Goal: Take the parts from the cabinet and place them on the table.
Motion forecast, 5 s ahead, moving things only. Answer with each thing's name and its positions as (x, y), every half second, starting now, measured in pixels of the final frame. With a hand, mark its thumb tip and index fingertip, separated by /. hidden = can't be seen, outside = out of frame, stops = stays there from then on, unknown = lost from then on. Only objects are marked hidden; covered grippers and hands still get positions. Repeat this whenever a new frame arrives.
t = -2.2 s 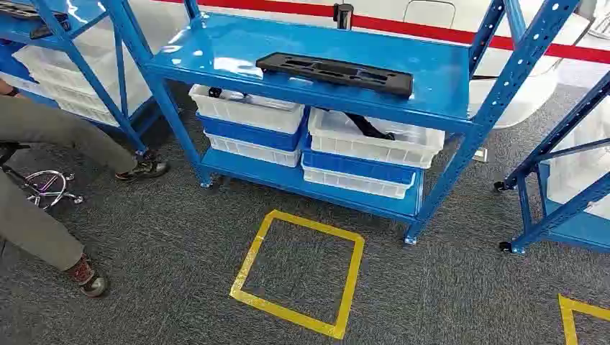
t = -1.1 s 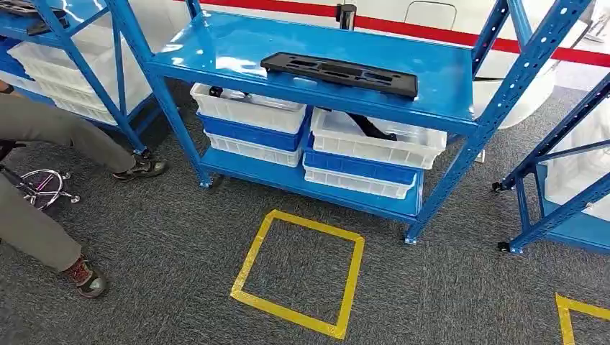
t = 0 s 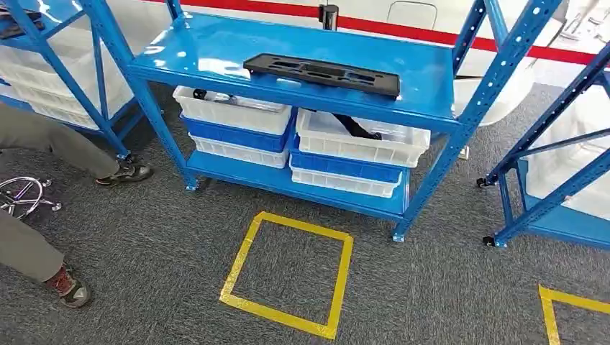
black license plate holder: (322, 74) (329, 77) (330, 77) (331, 77) (331, 77) (331, 77) (327, 80) (323, 83) (329, 104) (334, 128) (361, 141)
robot's right hand: outside outside outside outside outside outside outside outside outside outside (474, 305)

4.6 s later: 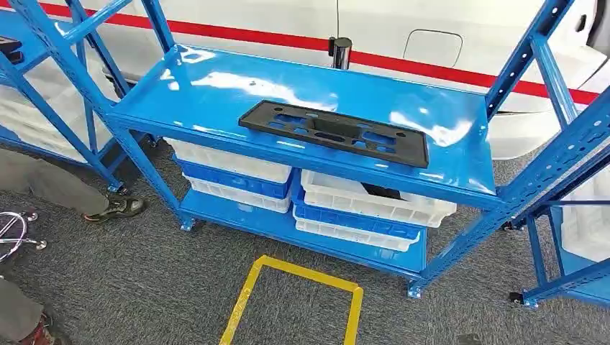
black license plate holder: (335, 132) (367, 143) (377, 146) (372, 144) stops
right robot hand: outside (444, 309)/(462, 268) (430, 300)/(447, 256) (417, 291)/(434, 246) (409, 277)/(424, 230) (395, 260)/(405, 210) (371, 256)/(366, 205) (358, 247)/(347, 196) (364, 236)/(355, 186) (373, 230)/(366, 181) (381, 218)/(376, 168)

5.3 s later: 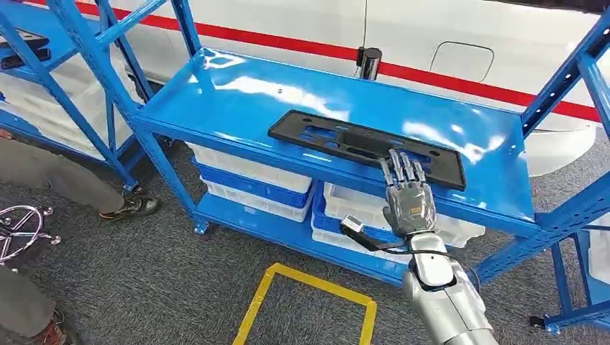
black license plate holder: (367, 149) (344, 146) (350, 147) (350, 147) (350, 147) (350, 147) (350, 147) (350, 147) (350, 147) (351, 146) (355, 143)
right robot hand: (386, 210)/(381, 159) (384, 208)/(379, 159) (380, 205)/(373, 156) (374, 189)/(362, 138) (367, 177)/(352, 127) (360, 175)/(344, 126) (358, 174)/(344, 125) (355, 170)/(342, 120) (352, 164)/(339, 114) (350, 161)/(337, 114) (354, 161)/(346, 126)

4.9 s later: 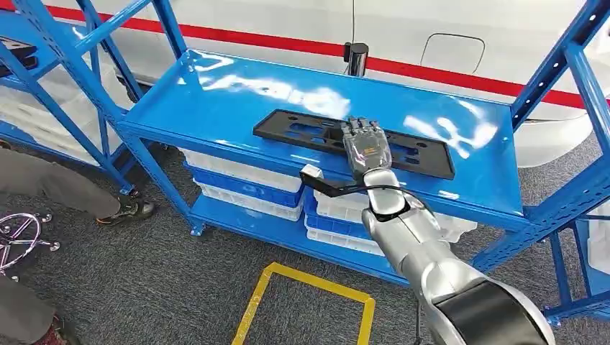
black license plate holder: (354, 143) (360, 144) (361, 145) (358, 129) (353, 137) (354, 151) (354, 164) (357, 175) (362, 184) (366, 192) (369, 193)
right robot hand: (353, 161)/(344, 124) (361, 162)/(353, 136) (362, 163)/(355, 136) (363, 137)/(351, 102) (366, 146)/(352, 105) (363, 160)/(347, 118) (361, 174)/(341, 131) (362, 184)/(342, 142) (367, 193)/(348, 151) (371, 200)/(352, 159) (374, 202)/(355, 160)

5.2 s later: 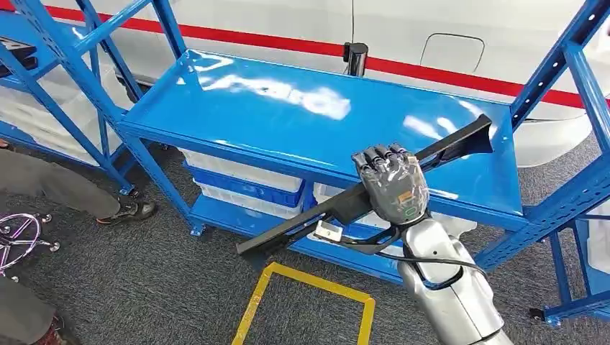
black license plate holder: (370, 193) (375, 196) (376, 196) (378, 195) (381, 192) (382, 189) (384, 186) (388, 189) (389, 191) (389, 191) (393, 187)
right robot hand: (376, 202)/(356, 161) (382, 203)/(364, 160) (386, 202)/(368, 159) (389, 201)/(371, 158) (391, 199)/(374, 155) (392, 197)/(375, 153) (392, 194)/(375, 150) (397, 196)/(381, 152) (398, 196)/(383, 153) (398, 197)/(383, 155) (403, 194)/(389, 152)

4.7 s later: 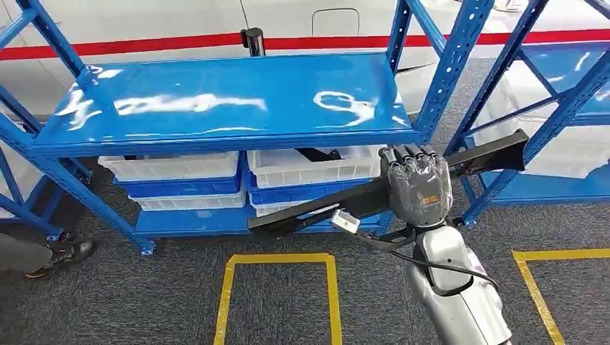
black license plate holder: (389, 191) (396, 185) (417, 178) (420, 177) (420, 182) (421, 184) (422, 183) (424, 182) (428, 182) (431, 184) (434, 185)
right robot hand: (398, 197)/(383, 155) (405, 193)/(392, 150) (422, 186)/(413, 143) (423, 185)/(415, 142) (421, 190)/(414, 147) (421, 192)/(414, 149) (422, 192)/(416, 149) (424, 192)/(417, 149) (427, 192)/(420, 148) (430, 194)/(424, 149) (434, 194)/(429, 150)

